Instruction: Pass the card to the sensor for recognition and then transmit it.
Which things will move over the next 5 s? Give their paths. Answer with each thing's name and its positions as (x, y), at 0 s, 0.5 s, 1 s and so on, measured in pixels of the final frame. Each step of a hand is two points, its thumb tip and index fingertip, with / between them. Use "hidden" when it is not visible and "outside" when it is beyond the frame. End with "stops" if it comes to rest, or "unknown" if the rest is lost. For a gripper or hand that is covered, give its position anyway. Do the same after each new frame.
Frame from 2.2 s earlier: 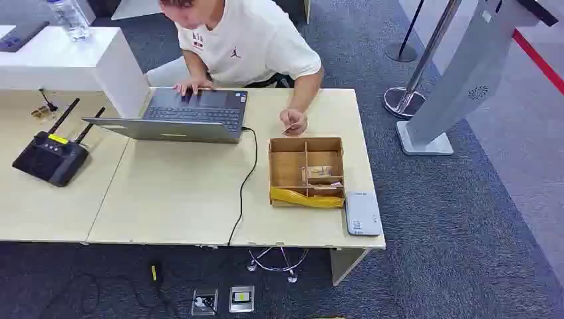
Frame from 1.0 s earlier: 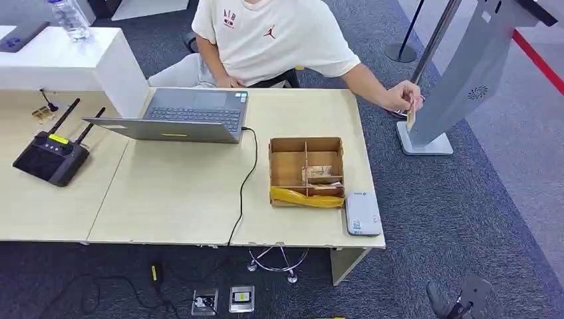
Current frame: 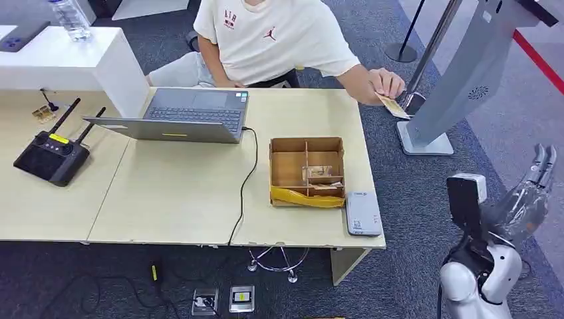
yellow printed card: (393, 106) (390, 131) (365, 157) (352, 153) (340, 150) (336, 152) (353, 169) (371, 187) (383, 199) (385, 204) (378, 222)
five-fingered robot hand: (480, 192)/(538, 145) (405, 157)/(457, 110) (363, 176)/(383, 104) (351, 165)/(365, 116) (339, 154)/(346, 128) (335, 151)/(338, 139) (352, 170)/(356, 157) (369, 189)/(374, 176) (381, 202)/(386, 191) (382, 207)/(388, 198) (377, 223)/(378, 213)
human hand on the right: (379, 99)/(383, 94) (370, 116)/(376, 117) (348, 137)/(351, 142) (349, 134)/(354, 139) (350, 130)/(357, 136) (348, 130)/(355, 140) (336, 133)/(348, 147) (324, 136)/(341, 155) (316, 137)/(337, 159) stops

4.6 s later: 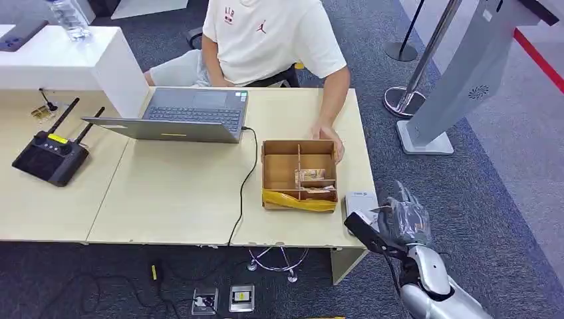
yellow printed card: (383, 209) (376, 225) (373, 226) (369, 224) (377, 157) (343, 135) (334, 133) (345, 126) (336, 126) (323, 128) (315, 130)
five-fingered robot hand: (382, 211)/(388, 200) (375, 226)/(375, 217) (372, 228)/(371, 218) (372, 226)/(371, 215) (375, 160)/(377, 149) (341, 138)/(340, 126) (329, 139)/(329, 122) (329, 145)/(345, 100) (335, 170)/(349, 118) (341, 200)/(350, 147) (338, 215)/(343, 163)
human hand on the right: (316, 137)/(337, 159) (316, 137)/(337, 159) (322, 137)/(338, 159) (323, 136)/(337, 159) (338, 129)/(346, 141) (327, 125)/(336, 134) (324, 128)/(334, 135) (338, 121)/(347, 127) (335, 125)/(345, 133) (326, 132)/(339, 144) (321, 136)/(335, 150)

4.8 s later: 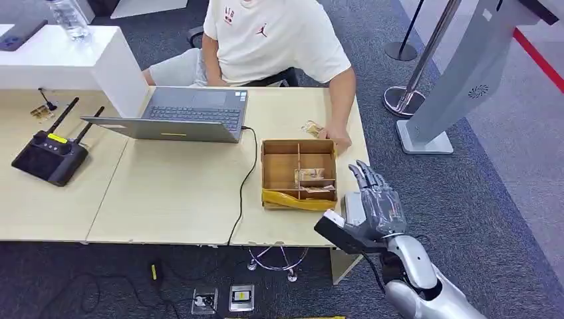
pale printed card: (317, 189) (317, 189) (317, 189) (317, 189) (317, 189) (317, 189) (318, 188) (320, 184) (321, 182) (322, 176) (329, 140)
five-fingered robot hand: (345, 218)/(350, 165) (326, 212)/(333, 159) (308, 207)/(318, 156) (306, 207)/(316, 162) (311, 207)/(321, 164) (316, 203)/(326, 169) (321, 198)/(328, 175) (325, 188)/(327, 178) (326, 186)/(329, 176) (328, 179)/(331, 169) (336, 141)/(338, 130)

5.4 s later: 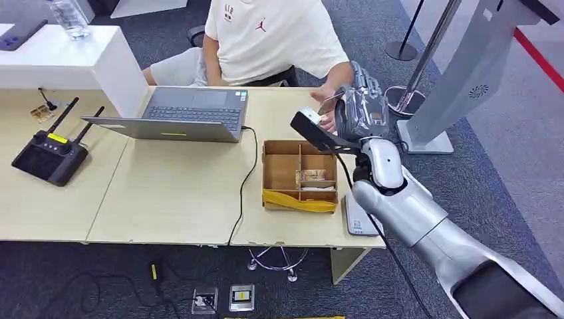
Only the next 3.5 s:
pale printed card: (330, 101) (333, 108) (336, 114) (338, 120) (316, 186) stops
five-fingered robot hand: (339, 100)/(341, 90) (348, 108)/(357, 83) (356, 115)/(372, 76) (364, 122)/(388, 69) (451, 173)/(501, 127) (513, 269)/(559, 239) outside outside
human hand on the right: (313, 94)/(323, 120) (320, 102)/(330, 121) (328, 110)/(337, 123) (336, 117)/(344, 124) (320, 181)/(323, 189) (321, 180)/(324, 190) (316, 184)/(316, 207) (315, 183)/(307, 200)

